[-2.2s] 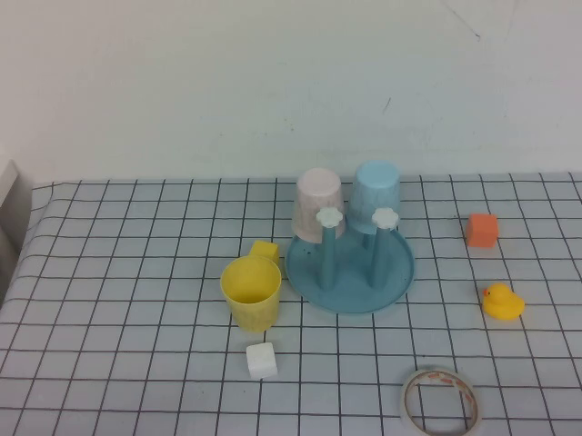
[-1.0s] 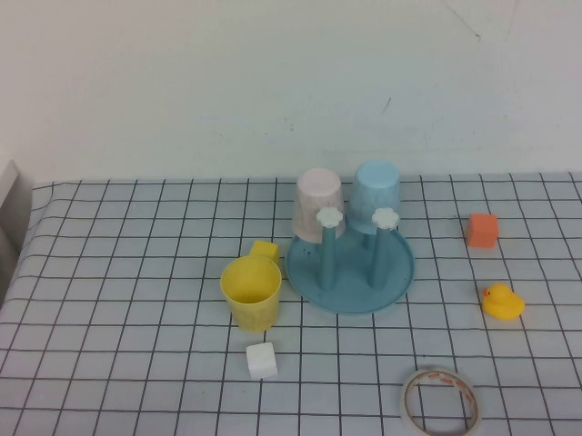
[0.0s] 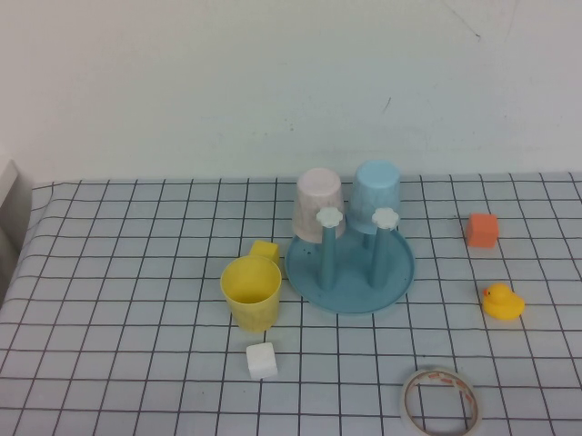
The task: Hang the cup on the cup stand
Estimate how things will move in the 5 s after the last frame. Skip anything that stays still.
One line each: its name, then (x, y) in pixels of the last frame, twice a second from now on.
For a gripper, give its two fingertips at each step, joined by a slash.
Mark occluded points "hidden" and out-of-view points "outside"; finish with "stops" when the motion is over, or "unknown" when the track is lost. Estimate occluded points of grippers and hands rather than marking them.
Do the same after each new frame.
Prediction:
yellow cup: (252, 292) (252, 292) (252, 292) (252, 292) (252, 292) (252, 292) (252, 292) (252, 293) (252, 294) (248, 290) (227, 268)
robot's left gripper: outside outside outside outside outside (10, 427)/(10, 427) (10, 421)/(10, 421) (10, 421)/(10, 421) (10, 420)/(10, 420) (10, 419)/(10, 419) (8, 411)/(8, 411)
robot's right gripper: outside outside outside outside outside (419, 314)/(421, 313) (264, 272)/(269, 271) (253, 271)/(281, 270) (255, 283)/(281, 285) (257, 301)/(282, 303) (269, 302)/(271, 303)

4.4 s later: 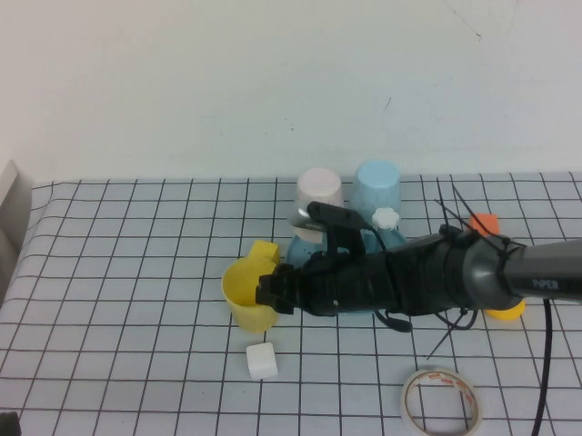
yellow cup: (252, 294) (231, 272) (211, 250) (228, 258) (254, 275) (262, 298) (253, 328) (251, 327) (219, 299) (168, 284) (150, 284)
robot's left gripper: (10, 419)/(10, 419) (9, 414)/(9, 414) (9, 410)/(9, 410) (21, 296)/(21, 296) (48, 275)/(49, 274) (167, 344)/(166, 285) (183, 329)/(178, 277) (172, 308)/(175, 265) (166, 302)/(162, 251) (134, 283)/(126, 226) (128, 281)/(119, 223)
robot's right gripper: (256, 297)/(281, 299) (265, 302)/(275, 303) (251, 269)/(252, 269) (232, 80)/(234, 79) (301, 199)/(302, 197) (285, 240)/(286, 237) (271, 263)/(271, 260) (263, 275)/(263, 272) (232, 234)/(232, 231) (134, 256)/(133, 252) (127, 257)/(126, 254)

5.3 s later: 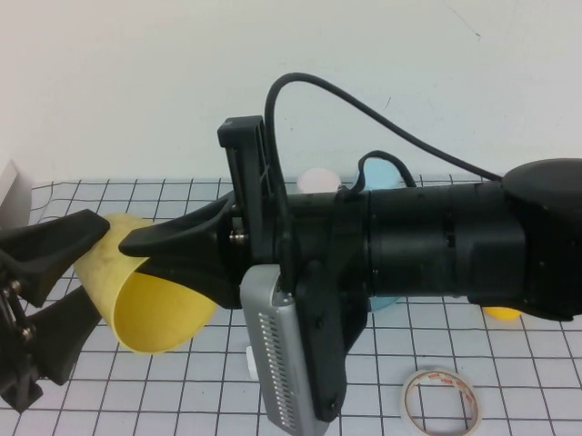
yellow cup: (145, 284) (148, 309) (140, 314) (131, 309) (142, 297) (147, 291) (141, 286) (122, 251) (87, 198) (66, 137) (76, 89)
robot's left gripper: (120, 278)/(113, 221) (144, 300)/(140, 235) (140, 295)/(136, 232) (126, 286)/(125, 226) (120, 281)/(120, 226) (127, 282)/(125, 227) (116, 276)/(115, 222) (84, 231)/(90, 180) (25, 186)/(49, 144) outside/(19, 79) (19, 27)/(83, 27)
robot's right gripper: (122, 261)/(121, 257) (105, 294)/(103, 289) (103, 299)/(101, 293) (112, 285)/(109, 276) (131, 277)/(126, 245) (159, 270)/(156, 207) (159, 273)/(158, 209) (154, 260)/(156, 192) (239, 277)/(247, 215) (403, 267)/(421, 227) (400, 338)/(400, 337)

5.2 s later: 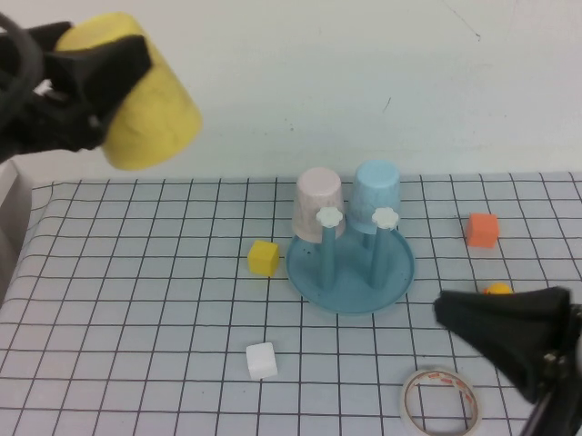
yellow cup: (131, 92) (220, 112) (293, 136) (320, 167) (322, 192) (324, 188) (327, 207) (330, 233) (339, 242) (332, 226) (322, 205)
robot's left gripper: (94, 32)/(151, 44) (206, 53)/(245, 85) (287, 85)/(324, 118) (317, 124)/(350, 147) (319, 155)/(350, 176) (323, 133)/(354, 155) (324, 166)/(354, 185) (328, 203)/(355, 221) (335, 208)/(362, 222) (327, 191)/(355, 205) (318, 170)/(347, 185)
robot's right gripper: (430, 310)/(430, 310) outside outside outside outside outside stops

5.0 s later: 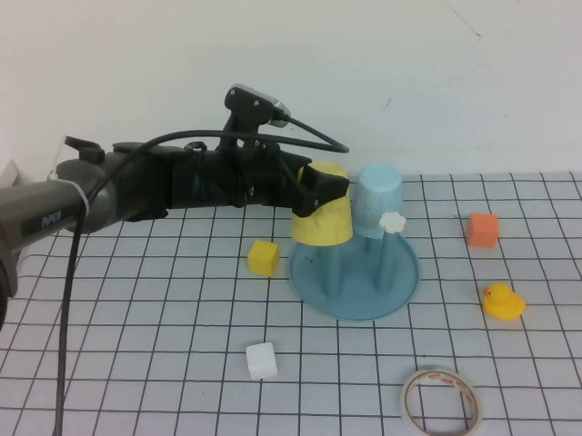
yellow cup: (322, 205) (325, 217) (328, 229) (330, 239) stops
robot's left gripper: (318, 170)/(347, 185) (336, 203)/(363, 214) (331, 201)/(366, 221) (306, 86)/(315, 94) outside outside outside outside (27, 417)/(28, 417) (38, 418)/(39, 419) (6, 362)/(7, 362)
robot's right gripper: outside outside outside outside outside (445, 382)/(445, 382) outside outside outside stops

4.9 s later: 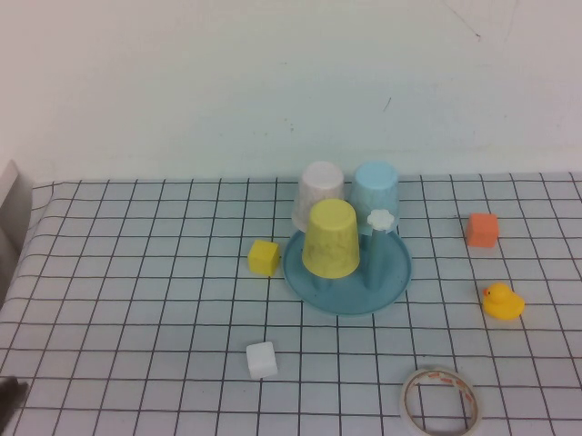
robot's left gripper: (19, 387)/(19, 387) outside outside outside stops

